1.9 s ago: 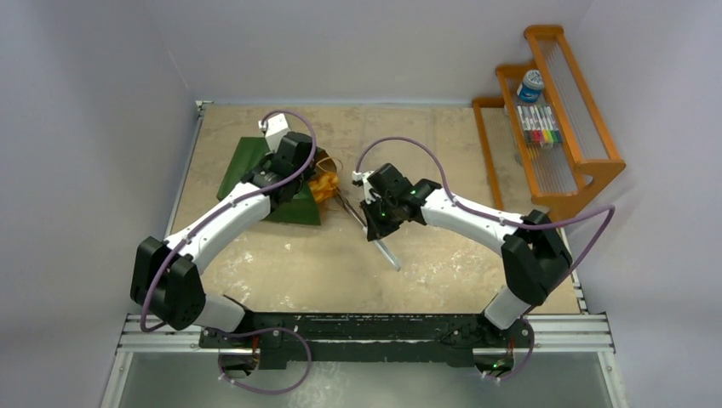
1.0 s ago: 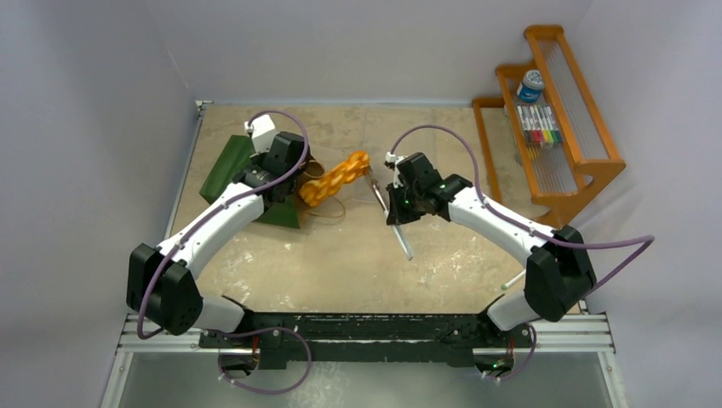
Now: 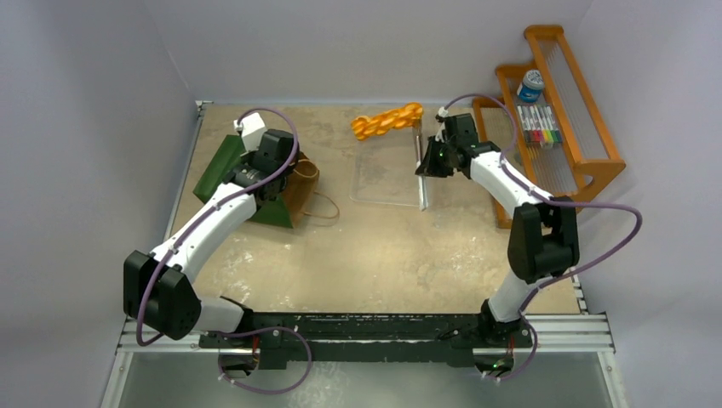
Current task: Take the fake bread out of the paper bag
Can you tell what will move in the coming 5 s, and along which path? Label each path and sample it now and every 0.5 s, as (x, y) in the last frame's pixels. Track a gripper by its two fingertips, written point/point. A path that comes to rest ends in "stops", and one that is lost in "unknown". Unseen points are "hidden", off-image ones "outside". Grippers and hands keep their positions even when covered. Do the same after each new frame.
green paper bag: (256, 183) (256, 183) (256, 183) (256, 183) (256, 183) (263, 184) (265, 189) (265, 203) (268, 204) stops
metal tongs: (421, 165) (424, 150) (423, 153) (423, 163) (423, 166) (426, 171) (410, 187) (401, 201) (382, 226) (355, 247) (340, 246)
robot's left gripper: (272, 168)/(272, 168) (273, 169)/(274, 169) (274, 169)/(274, 169) (275, 169)/(275, 169) (275, 169)/(275, 169) (283, 169)/(284, 169) (290, 182)/(291, 182) (280, 197)/(280, 197) (280, 194)/(280, 194) (281, 191)/(282, 191) (277, 198)/(278, 198)
robot's right gripper: (420, 172)/(421, 173) (423, 159)/(424, 159) (422, 161)/(423, 161) (417, 165)/(425, 167) (419, 171)/(427, 173) (423, 174)/(430, 176) (409, 191)/(415, 190) (401, 203)/(407, 202) (382, 233)/(387, 230) (358, 259)/(362, 256) (336, 247)/(341, 243)

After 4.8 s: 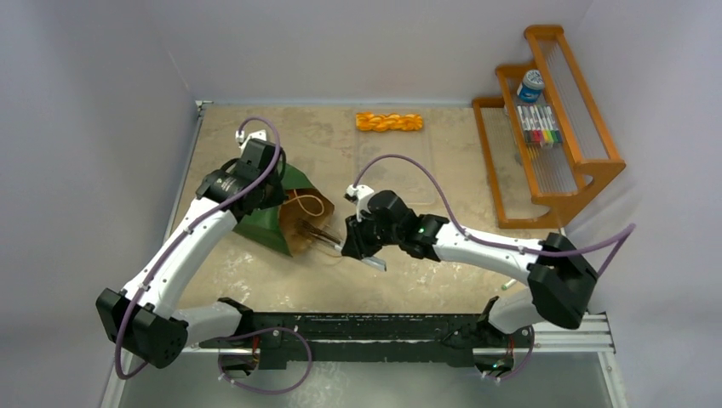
metal tongs: (342, 247) (336, 245) (331, 243) (328, 242) (327, 240) (328, 239) (337, 245) (362, 250) (373, 234) (369, 220) (369, 216)
robot's left gripper: (279, 197)/(279, 197) (281, 207)/(281, 207) (280, 209)/(280, 209) (280, 208)/(280, 208) (285, 204)/(285, 204) (279, 204)/(289, 201) (270, 184)/(281, 178) (277, 176)/(288, 169) (304, 175)/(316, 168) (336, 175)/(349, 170) (333, 176)/(347, 172)
robot's right gripper: (343, 251)/(348, 248) (329, 247)/(339, 240) (327, 236)/(350, 216) (328, 221)/(347, 210) (340, 242)/(353, 234) (341, 237)/(341, 237) (348, 243)/(348, 243) (376, 259)/(376, 259) (389, 245)/(389, 245) (376, 226)/(376, 226) (379, 221)/(379, 221)

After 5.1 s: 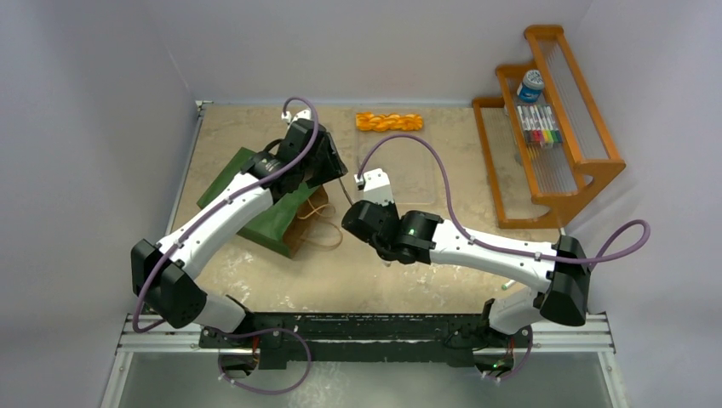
metal tongs: (369, 215) (369, 214) (369, 213) (365, 205) (368, 212) (372, 209) (374, 196) (394, 219) (390, 250) (396, 230) (401, 217)
robot's left gripper: (331, 175)/(345, 170) (332, 175)/(346, 170) (343, 175)/(343, 174) (343, 170)/(344, 170) (356, 178)/(356, 177) (346, 174)/(347, 174) (319, 169)/(319, 168) (320, 164)/(332, 157) (309, 156)/(321, 149) (292, 176)/(303, 169) (300, 195)/(313, 189)
robot's right gripper: (379, 220)/(379, 220) (380, 219)/(380, 219) (375, 212)/(375, 212) (371, 210)/(374, 209) (373, 187)/(378, 186) (384, 178)/(384, 178) (398, 159)/(398, 159) (409, 187)/(409, 187) (401, 219)/(402, 219) (414, 200)/(414, 200) (418, 187)/(421, 187)

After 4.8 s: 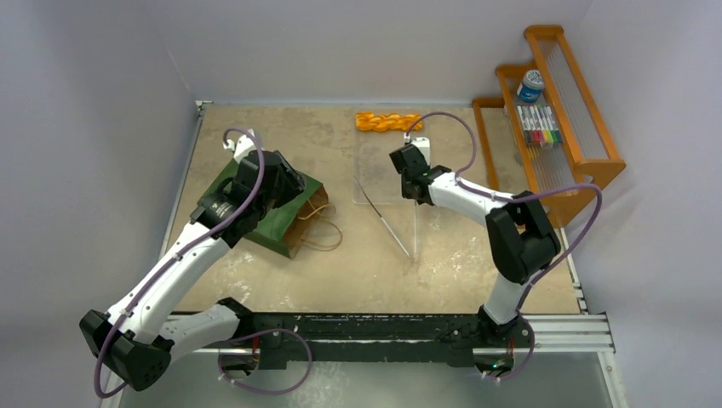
robot's left gripper: (291, 186)/(303, 179) (302, 201)/(316, 196) (299, 195)/(316, 192) (294, 196)/(314, 196) (293, 197)/(313, 198) (292, 197)/(312, 198) (290, 195)/(309, 196) (289, 199)/(308, 201) (289, 201)/(307, 204) (283, 197)/(300, 199) (285, 201)/(287, 201)
robot's right gripper: (416, 189)/(417, 189) (412, 181)/(428, 181) (398, 187)/(428, 184) (401, 223)/(431, 219) (394, 229)/(425, 224) (393, 236)/(424, 232) (390, 232)/(418, 229) stops

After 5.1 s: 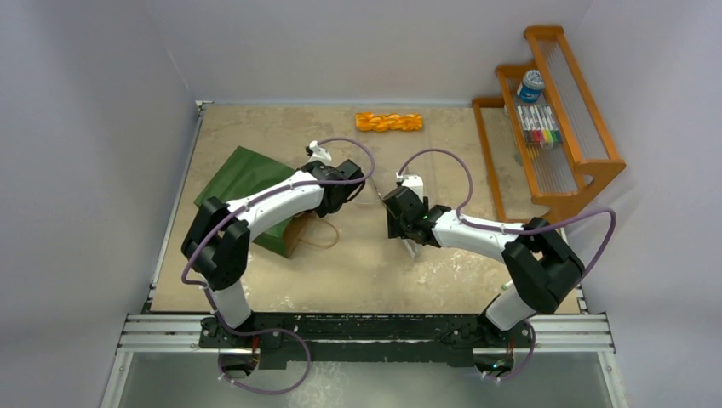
green paper bag: (261, 202) (276, 196) (278, 196) (279, 195) (280, 194) (280, 194) (280, 193) (284, 190) stops
metal tongs: (400, 212) (399, 205) (396, 207) (393, 212) (391, 214) (392, 213) (391, 209) (378, 232) (365, 251) (352, 254) (359, 256)
robot's left gripper: (286, 200)/(286, 200) (291, 186)/(292, 186) (292, 184)/(293, 184) (294, 182)/(294, 182) (295, 181)/(295, 181) stops
robot's right gripper: (395, 228)/(414, 226) (396, 216)/(415, 214) (394, 220)/(411, 218) (385, 232)/(407, 228) (381, 228)/(406, 224) (389, 224)/(401, 222) (391, 218)/(404, 216) (378, 243)/(390, 238) (366, 272)/(378, 265) (348, 265)/(360, 258) (359, 270)/(370, 263)

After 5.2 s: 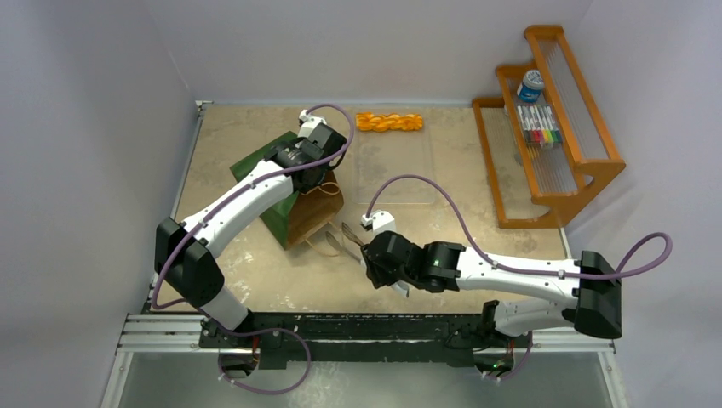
green paper bag: (287, 189) (287, 189) (287, 189) (289, 189) (293, 190) (295, 192) (296, 194) stops
metal tongs: (368, 260) (364, 250) (347, 244) (346, 230) (342, 234) (342, 227) (339, 224) stops
robot's left gripper: (298, 177)/(298, 177) (299, 177)/(299, 177) (300, 178)/(301, 178) (301, 178)/(301, 178) (306, 177)/(307, 177) (308, 177)/(308, 177) (312, 181)/(313, 181) (316, 181)/(316, 181) stops
robot's right gripper: (369, 272)/(380, 266) (363, 262)/(375, 256) (346, 254)/(358, 248) (342, 238)/(353, 235) (340, 237)/(350, 238) (338, 230)/(346, 233) stops

